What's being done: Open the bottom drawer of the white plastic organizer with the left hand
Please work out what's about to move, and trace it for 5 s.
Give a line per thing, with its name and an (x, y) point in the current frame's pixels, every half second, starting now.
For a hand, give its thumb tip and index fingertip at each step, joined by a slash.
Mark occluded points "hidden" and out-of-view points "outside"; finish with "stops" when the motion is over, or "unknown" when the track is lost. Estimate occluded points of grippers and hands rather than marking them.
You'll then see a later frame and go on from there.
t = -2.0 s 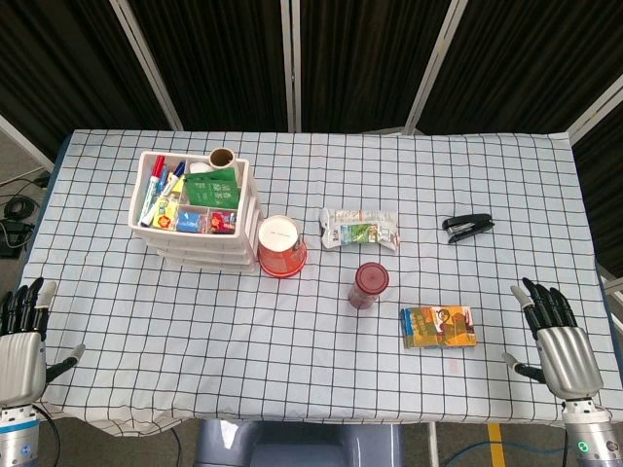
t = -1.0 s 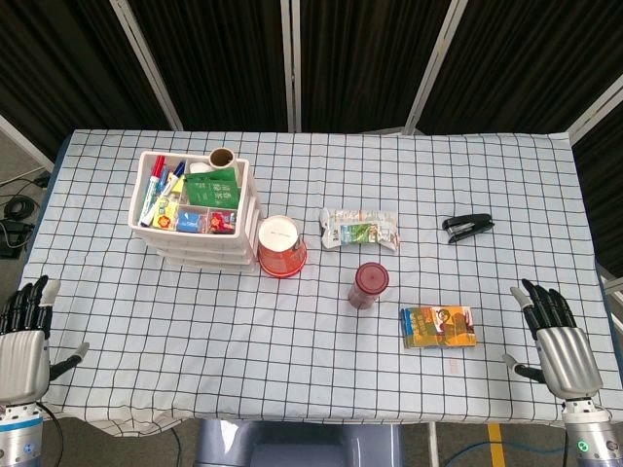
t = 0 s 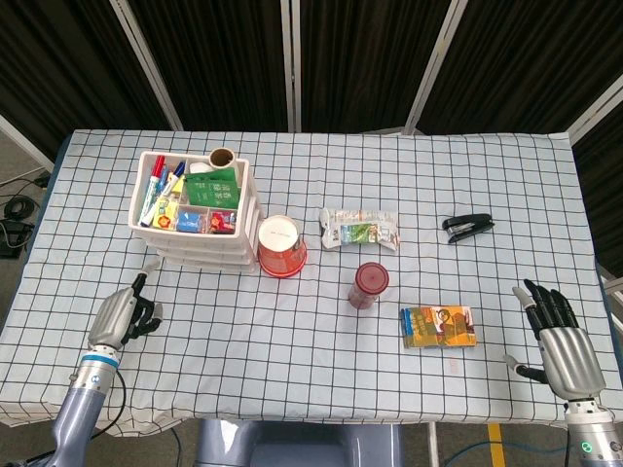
left robot hand: (159, 306)/(157, 264) (180, 305)/(184, 270) (195, 302)/(198, 272) (199, 297)/(202, 269) (207, 294)/(206, 266) (212, 294)/(208, 265) stops

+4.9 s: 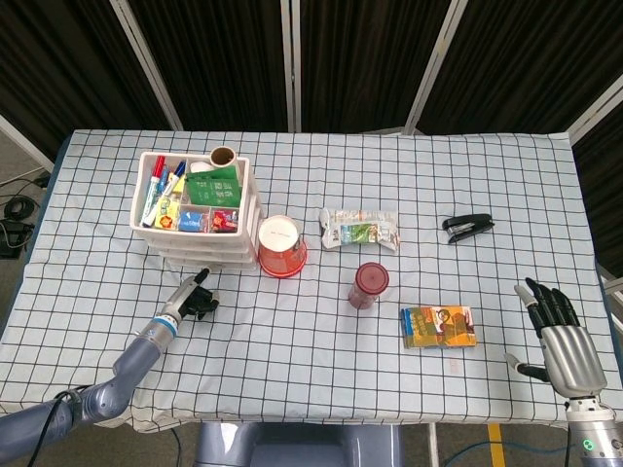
left robot hand: (215, 294)/(212, 266) (215, 296)/(213, 270) (211, 301)/(215, 276) (211, 301)/(217, 275) (214, 298)/(220, 272) (214, 296)/(219, 271) (216, 295)/(218, 270) (218, 297)/(220, 271) (219, 307)/(230, 284) (211, 318)/(226, 295) (188, 310)/(202, 282)

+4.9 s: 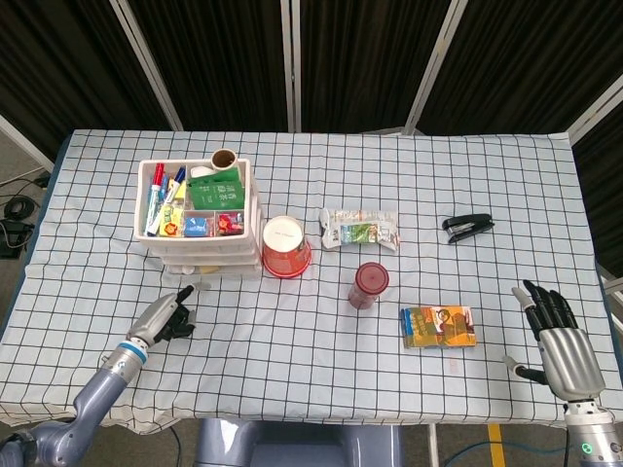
clear plastic drawer: (214, 265) (214, 265) (214, 265) (213, 276) (212, 292) (211, 298) stops
black and silver staple remover: hidden hidden hidden (234, 270) (233, 287) (233, 299) stops
left robot hand: (193, 313)/(207, 286) (171, 298)/(179, 267) (178, 298)/(185, 268) (181, 301)/(190, 283) (180, 303)/(188, 300) (176, 300)/(184, 297) (172, 304)/(184, 288) (175, 320)/(189, 284) (179, 322)/(194, 284) (190, 317)/(204, 287) (203, 315)/(212, 291)

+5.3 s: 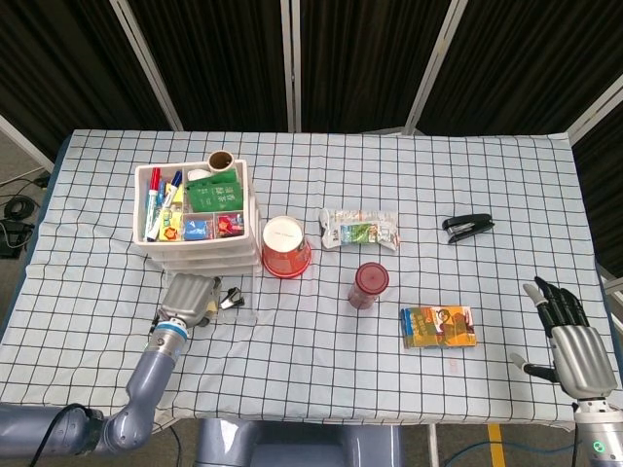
left robot hand: (211, 313)/(217, 293) (217, 312)/(223, 293) (220, 311)/(227, 290) (221, 310)/(227, 291) (223, 309)/(230, 292) (225, 306)/(231, 292) (228, 305)/(233, 292) (229, 305)/(234, 292) stops

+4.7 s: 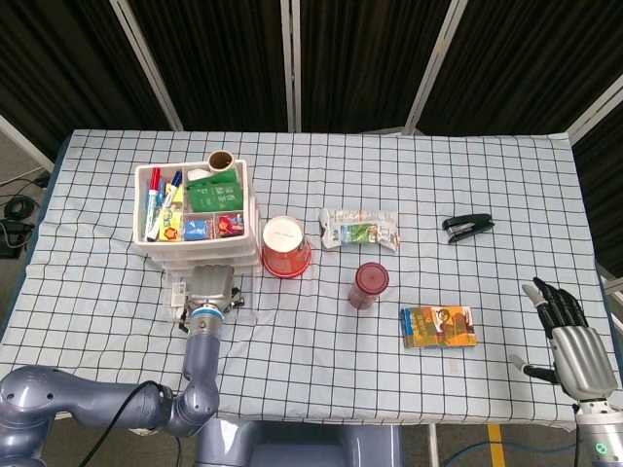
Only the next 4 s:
black and silver staple remover: (233, 299) (234, 299) (235, 299) (234, 299) (227, 299) (197, 303) (153, 305) (141, 301) (153, 298)
left robot hand: (232, 306)/(236, 291) (234, 306)/(238, 291) (237, 306)/(240, 291) (238, 306)/(241, 292) (230, 306)/(233, 290) (200, 306)/(202, 290) (153, 305)/(157, 290) (134, 304)/(137, 286) (130, 307)/(131, 277)

